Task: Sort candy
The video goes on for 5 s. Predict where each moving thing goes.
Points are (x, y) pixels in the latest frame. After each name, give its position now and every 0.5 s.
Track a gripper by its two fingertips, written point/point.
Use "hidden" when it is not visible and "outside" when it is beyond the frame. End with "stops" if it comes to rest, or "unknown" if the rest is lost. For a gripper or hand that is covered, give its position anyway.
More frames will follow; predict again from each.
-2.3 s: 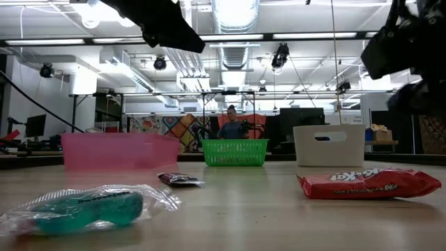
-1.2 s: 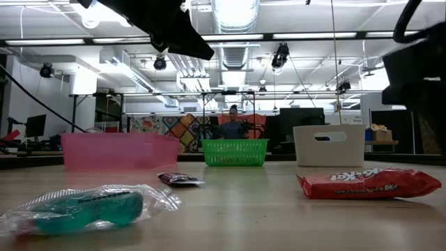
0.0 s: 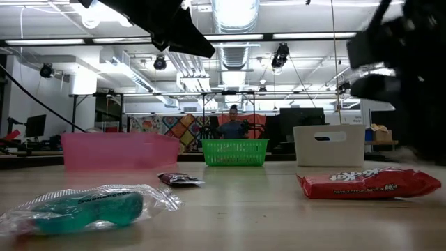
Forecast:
dark brown chocolate bar: (180, 179) (180, 179) (180, 179) (180, 179) (180, 179) (180, 179) (180, 179) (180, 179) (182, 179) (184, 179) (191, 172)
small dark candy bar: (411, 156) (312, 92) (313, 118) hidden hidden hidden hidden hidden hidden hidden hidden
robot's left gripper: (211, 54)/(213, 52) (211, 54)/(214, 52) (211, 56)/(213, 53) (210, 56)/(213, 54) (207, 63)/(208, 60) (185, 94)/(180, 89) (173, 157)/(151, 157) (189, 161)/(166, 167) (184, 186)/(165, 193) (181, 180)/(176, 182) (192, 163)/(189, 165)
robot's right gripper: (429, 164)/(425, 163) (307, 87)/(307, 87) (316, 120)/(316, 120) (316, 129)/(318, 127) (307, 118)/(312, 119) (308, 93)/(309, 100) (332, 75)/(329, 86) (327, 64)/(323, 76) (324, 66)/(320, 78) (325, 74)/(320, 85) (289, 78)/(293, 94)

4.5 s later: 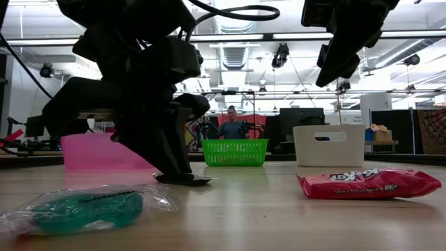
dark brown chocolate bar: (184, 179) (191, 172) (202, 177) (203, 177) (205, 176) (206, 175) (206, 174) (217, 173) (234, 172) (241, 172) (245, 172)
robot's left gripper: (181, 180)/(176, 182) (192, 163)/(189, 165) (203, 154)/(200, 156) (192, 168)/(189, 169) (204, 161)/(204, 162) (200, 166)/(199, 167) (206, 143)/(205, 145) (200, 168)/(200, 170) (201, 167)/(200, 168) (222, 161)/(221, 162) (220, 191)/(220, 193)
robot's right gripper: (325, 74)/(320, 85) (289, 78)/(293, 94) (292, 93)/(298, 110) (280, 107)/(285, 123) (249, 132)/(254, 143) (230, 149)/(236, 154) (204, 147)/(210, 149) (218, 174)/(224, 173) (255, 136)/(258, 140) (274, 144)/(281, 150) (263, 158)/(276, 169)

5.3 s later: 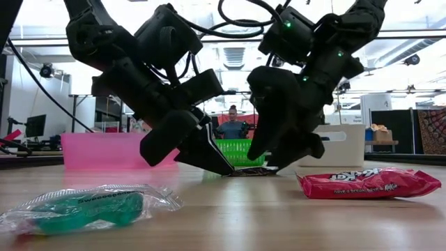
dark brown chocolate bar: (249, 172) (249, 172) (244, 170) (243, 155) (272, 125) (320, 110) (325, 135) hidden hidden hidden hidden
robot's left gripper: (221, 192)/(221, 194) (222, 191)/(222, 193) (223, 174)/(223, 176) (216, 129)/(215, 129) (211, 70)/(210, 69) (217, 59)/(216, 57) (215, 62)/(215, 61) (189, 93)/(187, 89) (140, 91)/(102, 72) (151, 151)/(113, 149) (134, 207)/(88, 212)
robot's right gripper: (252, 161)/(266, 175) (254, 171)/(260, 176) (257, 168)/(257, 168) (253, 138)/(253, 138) (277, 104)/(277, 104) (322, 94)/(322, 94) (321, 124)/(321, 124) (322, 127)/(326, 126) (311, 117)/(317, 116) stops

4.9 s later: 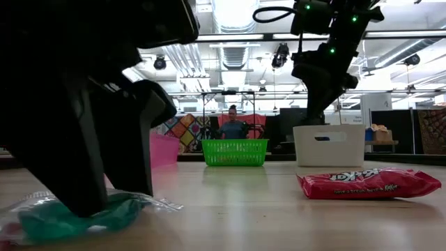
green candy in clear wrapper: (82, 215) (85, 201) (192, 93) (206, 113) (220, 133) (224, 155) stops
robot's left gripper: (136, 206)/(89, 212) (117, 191)/(110, 191) (196, 88)/(196, 88) (220, 104)/(220, 104) (220, 126)/(221, 126) (221, 115)/(225, 119) (232, 78)/(234, 80) (211, 46)/(212, 45) (206, 52)/(208, 50) (211, 40)/(212, 36) (248, 8)/outside
robot's right gripper: (310, 115)/(315, 115) (310, 115)/(314, 114) (300, 96)/(305, 96) (294, 70)/(298, 73) (298, 60)/(301, 64) (327, 49)/(330, 59) outside outside outside outside (330, 47)/(330, 48)

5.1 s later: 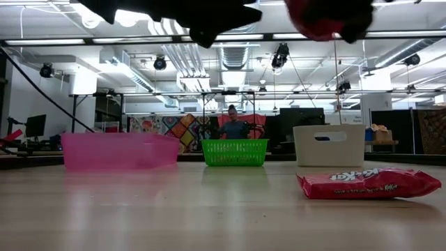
red candy packet: (311, 14) (297, 16) (296, 19) (260, 36) (174, 74) (156, 114) (154, 155) hidden hidden hidden hidden
robot's left gripper: (258, 12)/outside outside outside outside (177, 60)/(177, 60) (156, 111)/(156, 111) (159, 125)/(163, 127) (181, 108)/(186, 109) (199, 71)/(203, 70) (210, 55)/(215, 52) (218, 49)/(224, 44)
robot's right gripper: (307, 26)/(307, 28) (291, 28)/(290, 30) (290, 29)/(289, 31) (284, 23)/(282, 33) (281, 13)/(282, 30) (271, 26)/(275, 39) (275, 31)/(277, 43) (307, 68)/(309, 79) outside outside outside

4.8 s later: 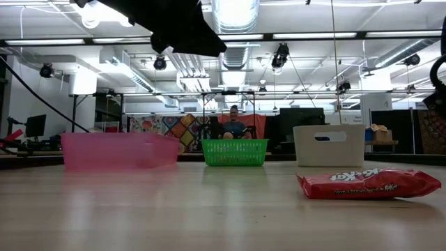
orange candy in clear wrapper: hidden hidden hidden hidden hidden (226, 102) (219, 119) (211, 137) (210, 140) stops
robot's left gripper: (219, 52)/(224, 48) (218, 46)/(224, 40) (218, 41)/(223, 33) (219, 36)/(225, 27) (205, 20)/(209, 12) (197, 31)/(200, 23) (196, 33)/(199, 25) (196, 36)/(199, 29) (205, 42)/(209, 36) (207, 36)/(211, 31) (214, 21)/(218, 16)
robot's right gripper: outside outside outside outside (252, 62)/(252, 62) (223, 89)/(223, 89) (222, 105)/(226, 107) (232, 85)/(236, 92) (286, 46)/(288, 63) outside outside

